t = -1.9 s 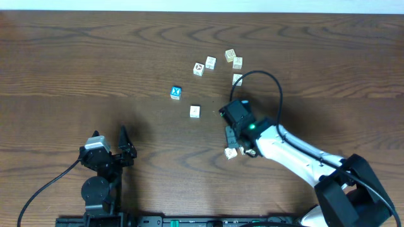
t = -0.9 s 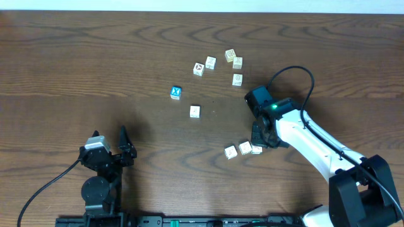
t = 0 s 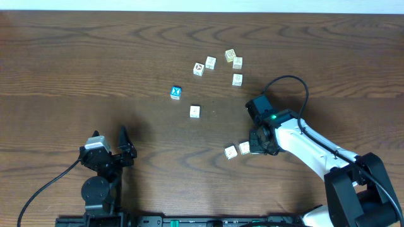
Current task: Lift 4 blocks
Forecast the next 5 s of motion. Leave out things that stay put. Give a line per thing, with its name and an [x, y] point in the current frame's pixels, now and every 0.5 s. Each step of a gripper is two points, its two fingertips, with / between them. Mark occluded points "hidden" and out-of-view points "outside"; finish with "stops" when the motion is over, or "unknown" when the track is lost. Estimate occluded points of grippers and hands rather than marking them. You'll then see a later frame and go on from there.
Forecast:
white picture block: [255, 148] [251, 148] [247, 149] hidden hidden hidden hidden hidden hidden hidden hidden
robot's right gripper: [263, 146]/[263, 146] [257, 145]/[257, 145] [265, 154]/[265, 154] [253, 167]/[253, 167] [238, 164]/[238, 164] [234, 162]/[234, 162] [232, 160]/[232, 160] [220, 167]/[220, 167] [218, 155]/[218, 155] [221, 151]/[221, 151] [223, 147]/[223, 147]

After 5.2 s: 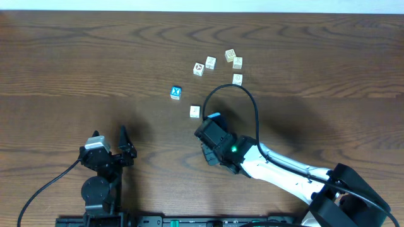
robot's right gripper: [214, 145]/[214, 145] [194, 125]/[210, 120] [184, 107]/[198, 103] [189, 105]/[203, 104] [192, 107]/[203, 107] [192, 107]/[203, 107] [192, 107]/[202, 107] [193, 110]/[201, 110] [192, 110]/[202, 109] [193, 108]/[201, 107] [196, 111]/[204, 110]

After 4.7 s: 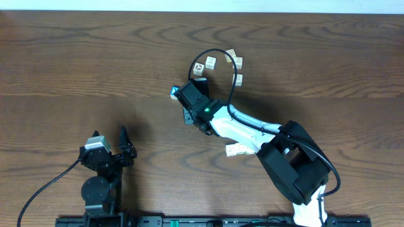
robot's right gripper: [194, 108]/[202, 107] [196, 111]/[205, 110] [198, 112]/[205, 111] [224, 97]/[232, 96] [262, 111]/[270, 111] [261, 136]/[269, 136] [258, 140]/[266, 141] [255, 142]/[263, 142] [251, 142]/[259, 142] [251, 142]/[259, 142] [255, 142]/[262, 143]

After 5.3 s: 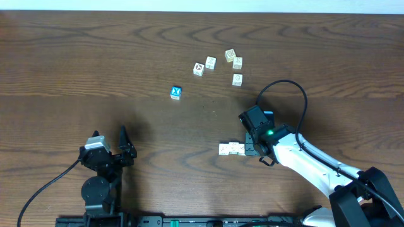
robot's right gripper: [256, 145]/[263, 145] [255, 145]/[264, 146] [254, 145]/[266, 146] [255, 143]/[267, 143] [256, 131]/[273, 132] [269, 132]/[285, 133] [283, 134]/[283, 134] [278, 138]/[278, 138] [275, 144]/[275, 144] [269, 142]/[269, 142] [266, 147]/[266, 147]

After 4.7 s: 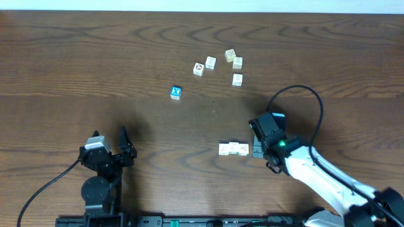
robot's right gripper: [267, 144]/[267, 144] [266, 145]/[266, 145] [265, 138]/[265, 138] [262, 131]/[262, 131] [258, 135]/[258, 135] [257, 137]/[257, 137] [257, 137]/[257, 137] [254, 133]/[254, 133] [268, 140]/[268, 140] [266, 143]/[266, 143] [261, 146]/[261, 146]

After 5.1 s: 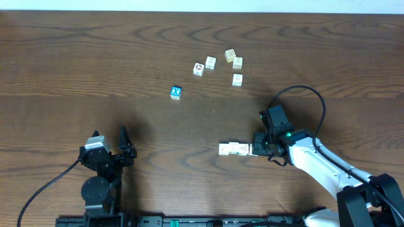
robot's right gripper: [260, 146]/[260, 146] [257, 147]/[257, 147] [263, 156]/[263, 156] [273, 161]/[273, 161] [258, 117]/[258, 117] [246, 113]/[246, 113] [234, 123]/[234, 123] [234, 129]/[234, 129] [229, 134]/[229, 134] [230, 135]/[230, 135] [231, 136]/[231, 136]

